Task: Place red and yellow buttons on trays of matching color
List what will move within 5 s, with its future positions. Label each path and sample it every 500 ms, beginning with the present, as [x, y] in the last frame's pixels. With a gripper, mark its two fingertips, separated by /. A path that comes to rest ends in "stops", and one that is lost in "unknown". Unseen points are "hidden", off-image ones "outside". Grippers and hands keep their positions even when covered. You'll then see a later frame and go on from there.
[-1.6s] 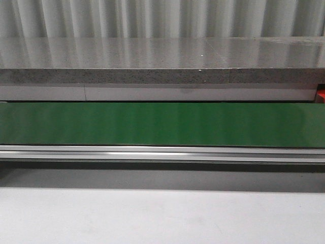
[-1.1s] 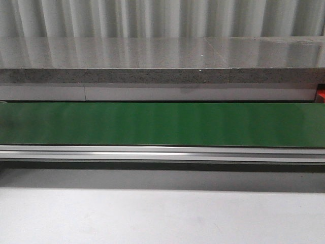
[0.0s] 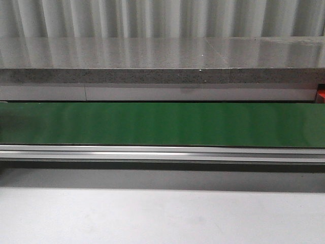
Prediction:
red mushroom push button: hidden [1, 100] [15, 99] [33, 99] [51, 99] [70, 99] [89, 100] [107, 100] [125, 100] [144, 100] [164, 100]

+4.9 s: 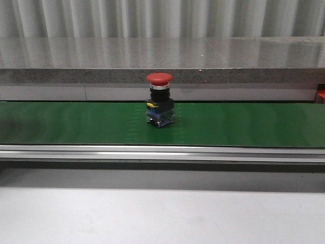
red mushroom push button: [160, 100] [180, 100] [199, 100] [219, 100] [238, 100] [257, 100] [277, 101] [289, 102] hidden hidden hidden
yellow mushroom push button: hidden hidden [11, 103] [29, 103] [47, 103] [66, 103] [86, 103] [106, 103] [125, 103] [145, 103] [165, 103]
robot's right gripper: outside outside outside outside outside outside [270, 86]/[309, 84] [273, 88]/[293, 87] outside outside outside

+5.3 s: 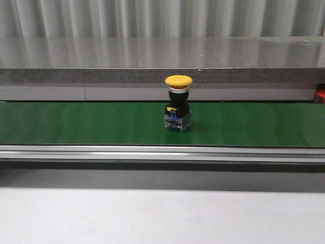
yellow mushroom push button: [178, 103] [199, 103] [220, 103] [240, 103] [266, 96] [293, 88] hidden hidden hidden hidden hidden
robot's right gripper: outside outside outside [291, 74]/[324, 72] [250, 97]/[279, 93] [276, 88]/[294, 88] outside outside outside outside outside

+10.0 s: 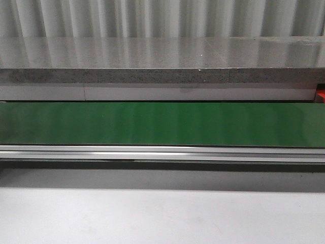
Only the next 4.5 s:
red mushroom push button: hidden hidden hidden [0, 109] [4, 104] [22, 104] [42, 104] [62, 104] [82, 104] [102, 104]

